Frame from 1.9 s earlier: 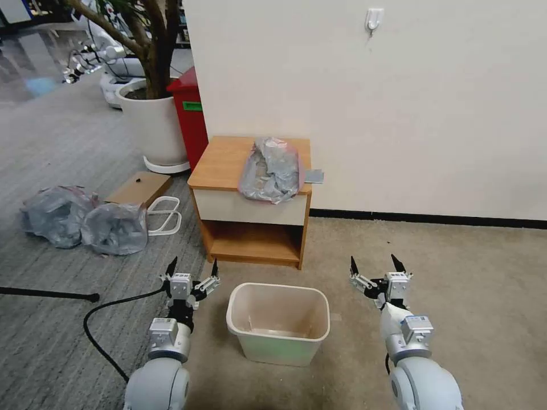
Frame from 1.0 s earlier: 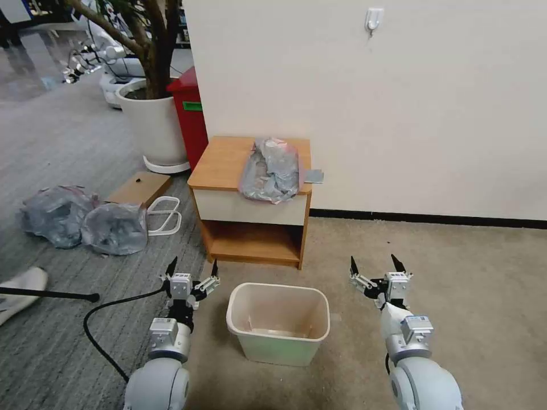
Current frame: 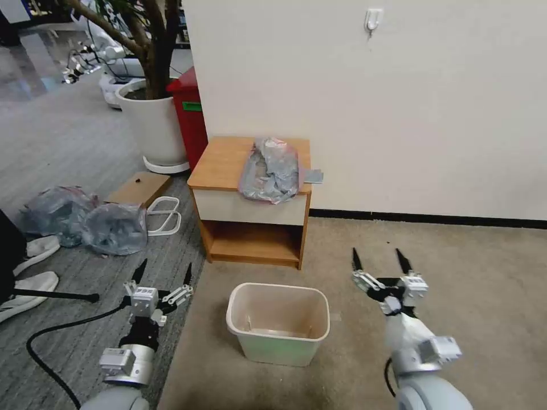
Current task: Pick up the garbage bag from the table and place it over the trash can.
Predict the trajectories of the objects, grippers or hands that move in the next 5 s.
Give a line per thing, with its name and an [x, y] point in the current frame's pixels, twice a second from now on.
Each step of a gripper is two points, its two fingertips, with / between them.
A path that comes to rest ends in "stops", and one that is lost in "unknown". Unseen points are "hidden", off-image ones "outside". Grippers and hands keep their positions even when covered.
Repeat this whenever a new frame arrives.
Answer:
gray plastic garbage bag: [273, 172] [273, 172] [273, 172] [273, 172] [274, 172] [276, 172] [266, 210] [249, 272] [246, 307] stops
robot's left gripper: [146, 261]/[190, 265] [136, 260]/[182, 262] [136, 269]/[182, 269] [138, 268]/[185, 269] [140, 268]/[186, 268] [142, 269]/[188, 269] [144, 269]/[190, 270] [149, 268]/[194, 269] [149, 266]/[194, 267] [152, 263]/[197, 265] [158, 262]/[203, 266]
robot's right gripper: [393, 251]/[352, 249] [337, 213]/[312, 203] [332, 191]/[314, 175] [328, 191]/[312, 174] [321, 185]/[312, 176] [316, 178]/[316, 177] [317, 177]/[317, 177] [291, 248]/[291, 248] [293, 298]/[292, 298] [297, 302]/[287, 299] [326, 303]/[296, 295]

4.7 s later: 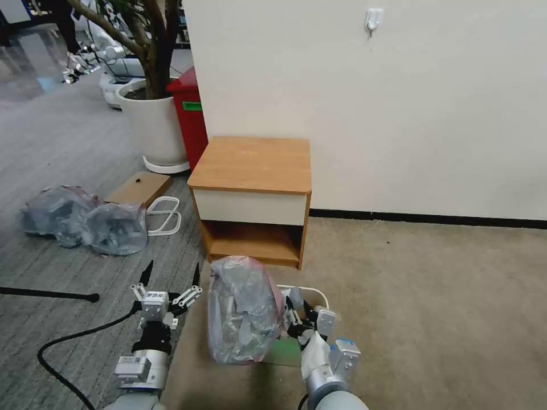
gray plastic garbage bag: [245, 309] [247, 307] [249, 304] [249, 304] [249, 304] [253, 303] [259, 303] [260, 305] [260, 307] [250, 288] [252, 287]
pale green trash can: [278, 323] [278, 323] [278, 323] [278, 323] [278, 323] [278, 323] [278, 323] [278, 324] [278, 325] [268, 299] [273, 296]
robot's left gripper: [154, 264]/[199, 265] [171, 255]/[215, 263] [196, 263]/[234, 270] [202, 296]/[237, 298] [208, 285]/[240, 290] [206, 297]/[235, 303] [220, 292]/[247, 298] [233, 309]/[246, 312] [240, 310]/[241, 310] [226, 282]/[227, 282] [231, 279]/[232, 279]
robot's right gripper: [306, 303]/[288, 298] [340, 290]/[304, 281] [397, 257]/[357, 242] [415, 265]/[374, 247] [425, 267]/[384, 248] [430, 268]/[389, 248] [434, 268]/[391, 248] [438, 269]/[395, 248] [435, 264]/[392, 245] [341, 257]/[301, 264] [303, 291]/[269, 303]

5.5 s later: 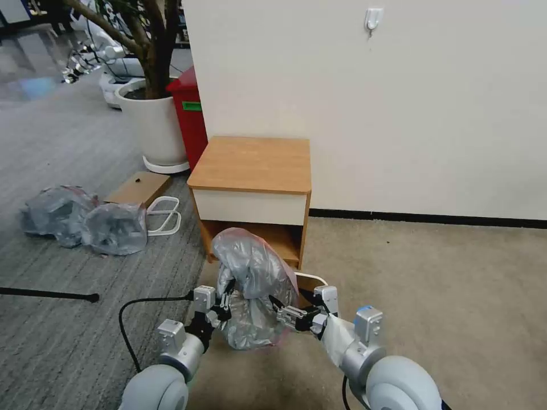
gray plastic garbage bag: [254, 289] [253, 291] [252, 294] [262, 282] [270, 274] [271, 272] [268, 274] [262, 266] [258, 261] stops
pale green trash can: [274, 296] [275, 302] [275, 308] [281, 314] [275, 304] [269, 289] [266, 276] [261, 269] [258, 266] stops
robot's left gripper: [233, 280]/[234, 280] [233, 282]/[234, 283] [233, 283]/[234, 283] [239, 288]/[239, 288] [229, 277]/[230, 278] [223, 268]/[224, 268] [222, 267]/[223, 267] [213, 272]/[214, 271] [215, 272]/[216, 271] [217, 275]/[217, 274] [217, 276]/[218, 275]
robot's right gripper: [300, 291]/[271, 297] [288, 291]/[278, 293] [277, 291]/[277, 291] [300, 261]/[300, 261] [327, 268]/[327, 268] [330, 280]/[330, 280] [339, 282]/[330, 286] [373, 272]/[346, 261] [334, 281]/[314, 262] [318, 268]/[305, 257] [310, 263]/[307, 261]

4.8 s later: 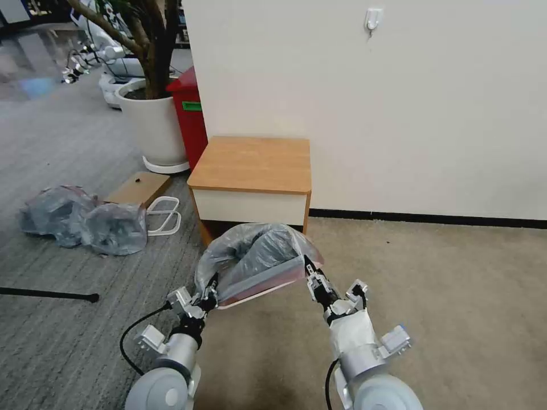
robot's right gripper: [312, 264]/[306, 259] [310, 261]/[310, 261] [307, 272]/[307, 272] [319, 266]/[315, 262] [315, 262]/[300, 247] [312, 253]/[300, 240] [309, 247]/[306, 244] [307, 246]/[307, 246] [305, 248]/[305, 248] [310, 259]/[310, 259] [331, 260]/[315, 257]

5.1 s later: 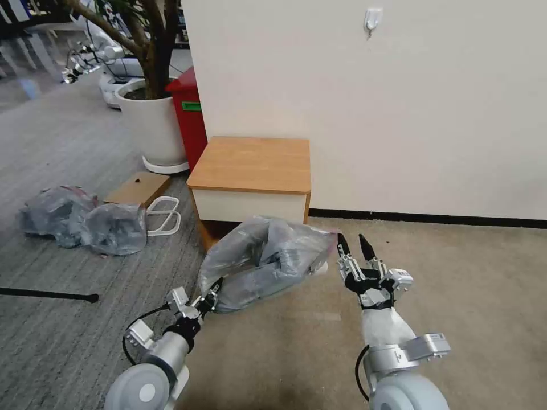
gray plastic garbage bag: [264, 262] [266, 263] [268, 267] [265, 268] [268, 268] [271, 271] [274, 275] [267, 273] [267, 275] [263, 278] [263, 300]
pale green trash can: [262, 266] [264, 267] [265, 270] [264, 271] [266, 272] [269, 273] [273, 276] [266, 274] [266, 277] [262, 280] [262, 302]
robot's left gripper: [224, 280]/[225, 280] [222, 281]/[223, 280] [223, 280]/[224, 280] [225, 282]/[226, 282] [227, 283]/[227, 283] [233, 285]/[233, 285] [235, 284]/[236, 283] [228, 281]/[228, 280] [225, 283]/[226, 283] [223, 284]/[223, 283] [211, 292]/[212, 292]
robot's right gripper: [336, 256]/[316, 253] [368, 243]/[333, 238] [352, 252]/[318, 248] [325, 250]/[312, 245] [319, 245]/[319, 245] [324, 250]/[324, 250] [329, 260]/[329, 260] [338, 264]/[322, 264] [356, 260]/[324, 261] [366, 258]/[334, 255] [354, 215]/[324, 231]

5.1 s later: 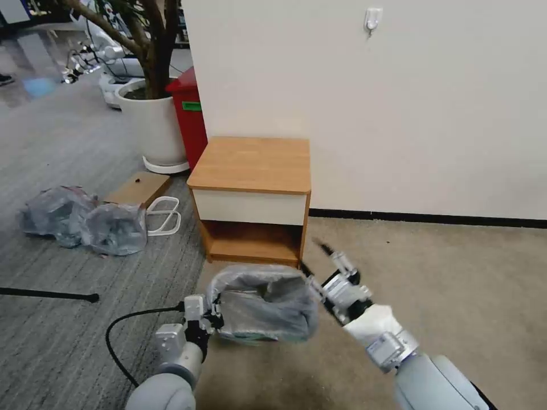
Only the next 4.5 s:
gray plastic garbage bag: [262, 304] [283, 313] [295, 320] [302, 325] [292, 328] [283, 332] [277, 334] [278, 333] [278, 322] [278, 322]
pale green trash can: [262, 306] [283, 315] [295, 321] [302, 325] [292, 329] [283, 333] [277, 335] [278, 334] [278, 324] [278, 323]
robot's left gripper: [213, 291]/[214, 291] [224, 294]/[225, 294] [247, 295]/[248, 296] [253, 297]/[254, 297] [253, 301]/[254, 301] [239, 318]/[240, 317] [235, 326]/[236, 326] [233, 327]/[246, 324] [223, 321]/[253, 317] [219, 312]/[251, 308]
robot's right gripper: [338, 222]/[316, 238] [298, 269]/[296, 272] [297, 299]/[297, 299] [300, 306]/[300, 306] [300, 309]/[300, 309] [299, 276]/[289, 288] [305, 268]/[274, 292] stops

